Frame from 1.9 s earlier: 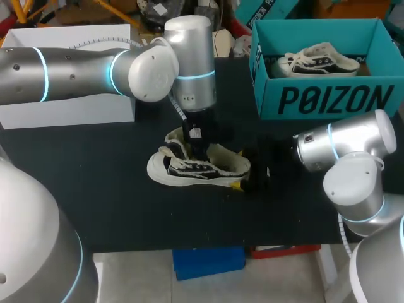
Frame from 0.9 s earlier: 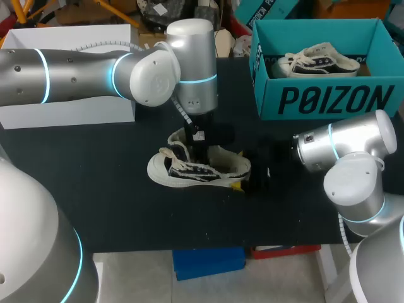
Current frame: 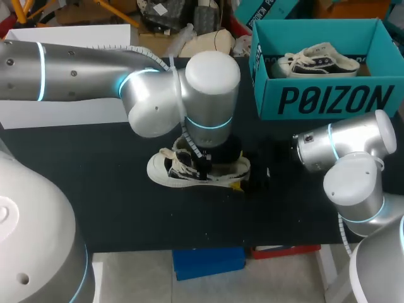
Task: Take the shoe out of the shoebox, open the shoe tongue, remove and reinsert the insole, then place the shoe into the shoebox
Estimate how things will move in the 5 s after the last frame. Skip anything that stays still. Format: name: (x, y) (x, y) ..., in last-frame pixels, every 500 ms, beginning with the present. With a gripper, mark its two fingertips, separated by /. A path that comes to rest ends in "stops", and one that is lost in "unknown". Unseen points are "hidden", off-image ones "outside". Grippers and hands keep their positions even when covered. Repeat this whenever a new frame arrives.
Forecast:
blue and white insole: (201, 170) (201, 170) (201, 170) (201, 169) (202, 168) (204, 166) (208, 164) stops
robot's left gripper: (204, 169)/(203, 182) (204, 164)/(204, 177) (205, 162)/(206, 175) (206, 175)/(206, 175) (207, 171)/(207, 172) (207, 165)/(207, 165) (208, 163)/(208, 164) (214, 161)/(211, 174) (217, 158)/(214, 180) (226, 159)/(225, 173) (235, 159)/(234, 172)

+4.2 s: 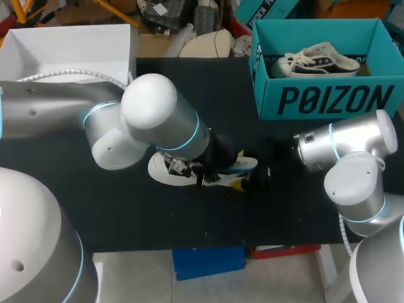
blue and white insole: (210, 165) (211, 165) (211, 165) (213, 164) (223, 153) (243, 130) (227, 119) (231, 108) (241, 80) (246, 69) (247, 70)
robot's left gripper: (221, 161)/(218, 177) (229, 159)/(227, 173) (237, 160)/(236, 173) (240, 166)/(240, 168) (240, 154)/(240, 156) (256, 116)/(256, 118) (236, 105)/(236, 107) (236, 80)/(235, 81) (245, 43)/(244, 44) (243, 30)/(242, 31) (243, 30)/(242, 31)

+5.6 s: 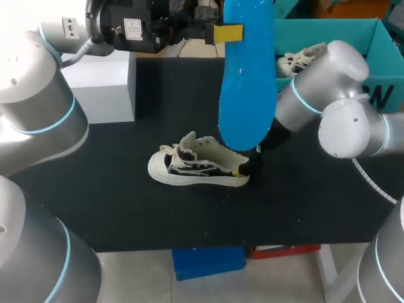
robot's right gripper: (234, 175)/(236, 152) (226, 180)/(229, 157) (225, 185)/(227, 160) (222, 183)/(224, 159) (227, 182)/(227, 156) (231, 185)/(231, 159) (231, 187)/(231, 162) (235, 188)/(236, 163) (238, 176)/(239, 153) (229, 162)/(230, 140) (215, 160)/(216, 139)

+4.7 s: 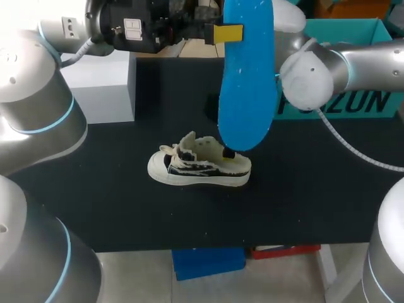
black and white canvas sneaker: (199, 163) (199, 163) (200, 163) (200, 163) (207, 151) (219, 132) (225, 124) (225, 133) (225, 141) (228, 144) (228, 144)
robot's right gripper: (224, 160)/(224, 138) (214, 162)/(215, 141) (212, 159)/(212, 155) (212, 157)/(213, 157) (222, 145)/(222, 145) (244, 125)/(245, 124) (239, 120)/(239, 120) (236, 134)/(236, 134) (235, 150)/(236, 150) (241, 155)/(241, 155) (231, 148)/(243, 150)

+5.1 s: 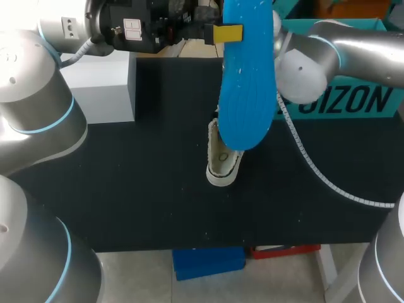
blue and white insole: (248, 71) (248, 71) (248, 71) (248, 71) (248, 71) (250, 75) (251, 91) (251, 101) (251, 119) (243, 135) (235, 151)
robot's left gripper: (242, 30)/(241, 31) (242, 30)/(241, 31) (242, 30)/(241, 31) (242, 30)/(241, 31) (242, 30)/(241, 31) (243, 33)/(242, 34) (247, 69)/(246, 71) (248, 79)/(247, 81) (248, 101)/(247, 104) (227, 143)/(226, 146) (227, 145)/(226, 148)
robot's right gripper: (227, 141)/(244, 145) (227, 121)/(258, 130) (236, 114)/(262, 128) (247, 106)/(263, 124) (253, 102)/(258, 123) (256, 101)/(258, 122) stops

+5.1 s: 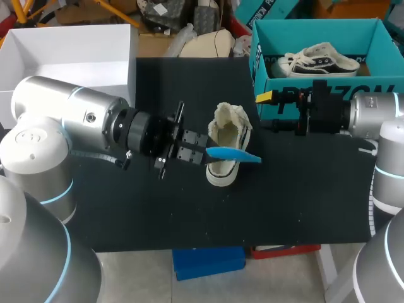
blue and white insole: (233, 155) (217, 166) (218, 165) (217, 160) (216, 155) (218, 146) (222, 134) (224, 129) stops
robot's left gripper: (226, 151)/(225, 154) (207, 177)/(207, 180) (209, 182)/(209, 184) (203, 210)/(203, 211) (204, 193)/(204, 194) (217, 160)/(217, 161) (220, 152)/(219, 153) stops
robot's right gripper: (256, 100)/(258, 121) (256, 100)/(258, 122) (256, 100)/(258, 121) (256, 100)/(258, 121) (256, 100)/(258, 121) (256, 100)/(258, 121) (256, 100)/(258, 121) (256, 100)/(258, 121) (244, 108)/(250, 129) (228, 113)/(231, 131) (226, 118)/(228, 127)

